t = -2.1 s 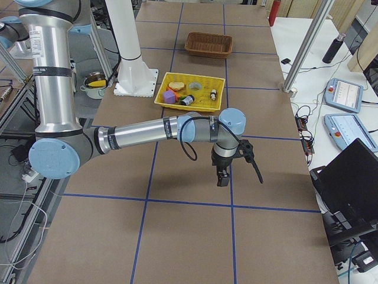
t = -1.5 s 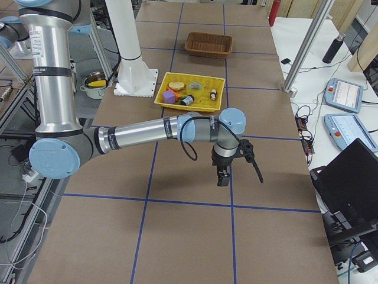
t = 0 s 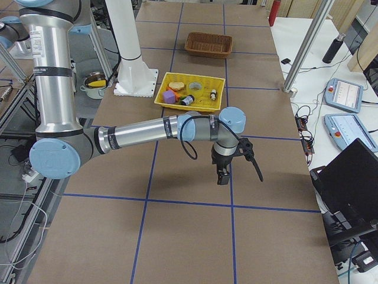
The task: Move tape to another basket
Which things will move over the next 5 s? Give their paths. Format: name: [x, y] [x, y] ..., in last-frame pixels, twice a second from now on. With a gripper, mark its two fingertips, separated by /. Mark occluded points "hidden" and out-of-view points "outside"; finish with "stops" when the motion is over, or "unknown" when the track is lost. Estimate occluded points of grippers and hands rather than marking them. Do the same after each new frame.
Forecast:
yellow tape roll: [195, 88] [195, 88] [195, 88] [195, 88] [195, 88] [195, 88] [195, 88] [195, 88] [195, 88] [195, 88] [198, 79]
robot's right gripper: [214, 164]/[220, 183] [215, 163]/[220, 182] [215, 153]/[221, 171] [215, 142]/[223, 158] [206, 118]/[213, 132] [194, 92]/[201, 103] [191, 81]/[198, 91] [194, 84]/[201, 92] [196, 88]/[203, 96] [197, 92]/[200, 95] [202, 85]/[204, 88]

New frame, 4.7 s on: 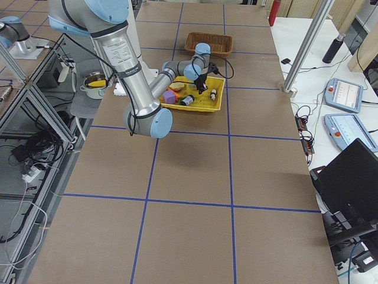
yellow tape roll: [195, 88] [200, 72] [203, 60] [205, 52] [206, 45] [203, 43] [200, 40] [197, 38] [195, 36] [193, 35] [192, 34]
robot's left gripper: outside/[208, 0] outside/[209, 0] [216, 5]/[214, 7] [219, 17]/[219, 16] [214, 27]/[216, 24] [207, 33]/[211, 25] [199, 32]/[205, 20] [195, 33]/[201, 20] [193, 34]/[198, 22] [193, 33]/[196, 25] [193, 30]/[194, 27]
robot's right gripper: [198, 91]/[200, 94] [204, 80]/[205, 82] [204, 69]/[205, 72] [205, 59]/[205, 62] [205, 54]/[205, 58] [204, 50]/[203, 53] [198, 45]/[197, 48] [195, 44]/[194, 47] [193, 43]/[192, 46] [192, 42]/[191, 45] [194, 37]/[190, 48]

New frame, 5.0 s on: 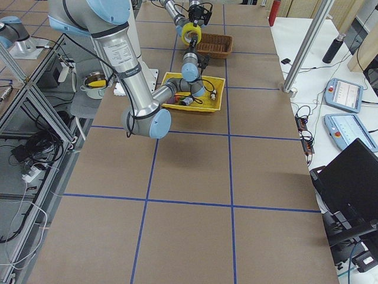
yellow tape roll: [191, 34] [203, 32] [214, 28] [223, 26] [220, 28] [214, 32] [210, 36] [211, 40] [211, 41] stops
robot's left gripper: [193, 30]/[194, 27] [203, 28]/[205, 25] [216, 32]/[216, 29] [224, 28]/[224, 27] [221, 31]/[222, 31] [210, 37]/[210, 38] [210, 42]/[210, 43] [210, 45]/[210, 47] [210, 48]/[210, 49] stops
robot's right gripper: [194, 37]/[190, 48] [207, 42]/[203, 56] [219, 77]/[222, 93] [226, 116]/[232, 132] [230, 137]/[238, 153] [229, 150]/[237, 166] [227, 150]/[235, 167] [228, 147]/[236, 164] stops

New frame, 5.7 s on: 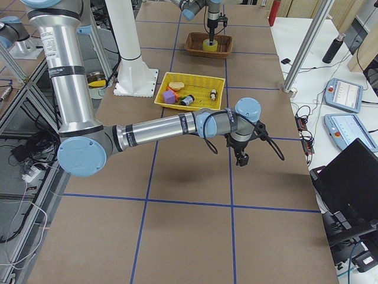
robot's left gripper: [210, 40]/[210, 46] [216, 19]/[213, 25] [225, 1]/[221, 6] outside/[220, 2] outside/[219, 3] outside/[219, 3] outside/[219, 3] [222, 0]/[219, 3] outside/[217, 3] outside outside/[214, 1]
robot's right gripper: [229, 147]/[238, 164] [227, 152]/[236, 169] [222, 156]/[229, 174] [217, 158]/[224, 176] [217, 157]/[224, 176] [215, 158]/[222, 177] [217, 157]/[223, 176] [214, 152]/[221, 171] [212, 150]/[219, 169] stops

